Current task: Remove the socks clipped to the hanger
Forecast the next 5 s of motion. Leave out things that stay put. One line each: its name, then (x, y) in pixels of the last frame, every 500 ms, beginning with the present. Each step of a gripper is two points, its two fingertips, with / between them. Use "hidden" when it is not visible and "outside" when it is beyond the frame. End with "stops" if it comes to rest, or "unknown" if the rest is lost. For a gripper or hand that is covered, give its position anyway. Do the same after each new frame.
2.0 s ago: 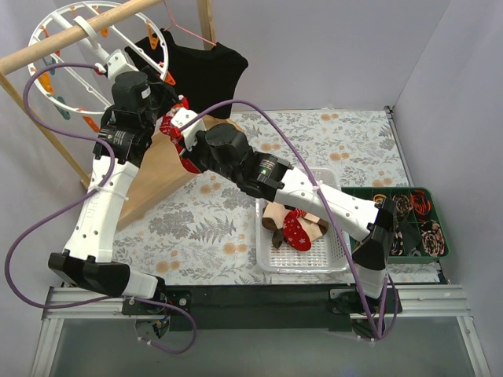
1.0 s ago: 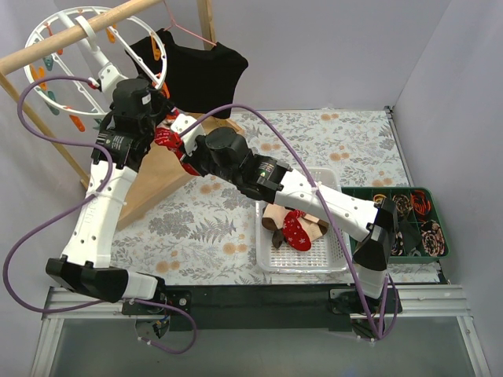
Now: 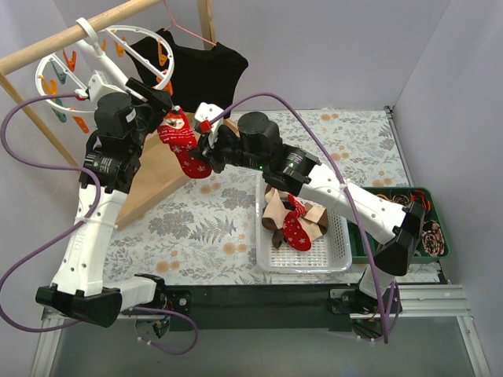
red Christmas sock with bear face: (182, 146) (181, 147) (179, 134) (183, 131) (182, 132) (182, 133) (184, 134) (185, 135) (185, 137) (180, 140) (174, 149)
round white clip hanger: (105, 70) (104, 69) (101, 67) (103, 68) (102, 66) (100, 60) (99, 60) (96, 61) (103, 63) (101, 67) (106, 74)
robot's left gripper: (153, 108)/(166, 92) (143, 92)/(159, 78) (153, 109)/(165, 98) (147, 118)/(162, 100) (153, 111)/(167, 91) (157, 107)/(173, 91) (161, 98)/(174, 90) (161, 97)/(167, 94) (165, 95)/(170, 92) (162, 99)/(185, 88) (149, 99)/(175, 84)
robot's right gripper: (188, 153)/(188, 153) (188, 156)/(188, 156) (192, 147)/(192, 147) (201, 143)/(201, 143) (194, 142)/(194, 142) (193, 140)/(193, 140) (192, 141)/(192, 141) (193, 144)/(193, 144) (197, 150)/(197, 150) (190, 153)/(190, 153) (186, 164)/(186, 164)

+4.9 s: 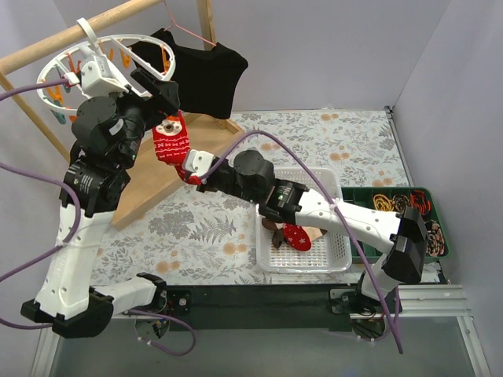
red Christmas sock with bear face: (174, 148) (178, 155) (177, 160) (171, 163) (167, 165) (166, 165) (166, 166) (167, 165) (168, 166) (171, 186) (175, 192)
robot's left gripper: (149, 97)/(175, 83) (152, 135)/(173, 121) (149, 155)/(166, 137) (170, 157)/(176, 150) (169, 157)/(170, 156) (171, 158)/(172, 156) (171, 157)/(173, 156) (173, 159)/(175, 157) (174, 160)/(176, 159) (174, 167)/(176, 166) (177, 170)/(179, 169)
robot's right gripper: (186, 163)/(186, 163) (180, 163)/(180, 163) (178, 176)/(178, 176) (178, 177)/(178, 177) (183, 157)/(184, 146) (169, 127)/(174, 110) (151, 128)/(157, 108) (141, 117)/(149, 100) (139, 116)/(145, 104) (141, 111)/(143, 107) (143, 131)/(155, 112)

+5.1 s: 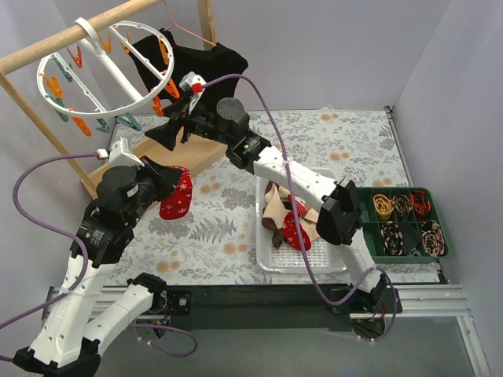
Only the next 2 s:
red Christmas sock with bear face: (175, 192) (210, 188) (245, 205) (269, 215) (278, 217)
robot's left gripper: (179, 171)/(181, 169) (219, 170)/(220, 169) (266, 193)/(268, 193) (288, 197)/(289, 197) (287, 201)/(304, 200)
robot's right gripper: (146, 132)/(159, 112) (211, 141)/(229, 125) (267, 180)/(289, 169) (287, 185)/(314, 179) (293, 184)/(321, 179)

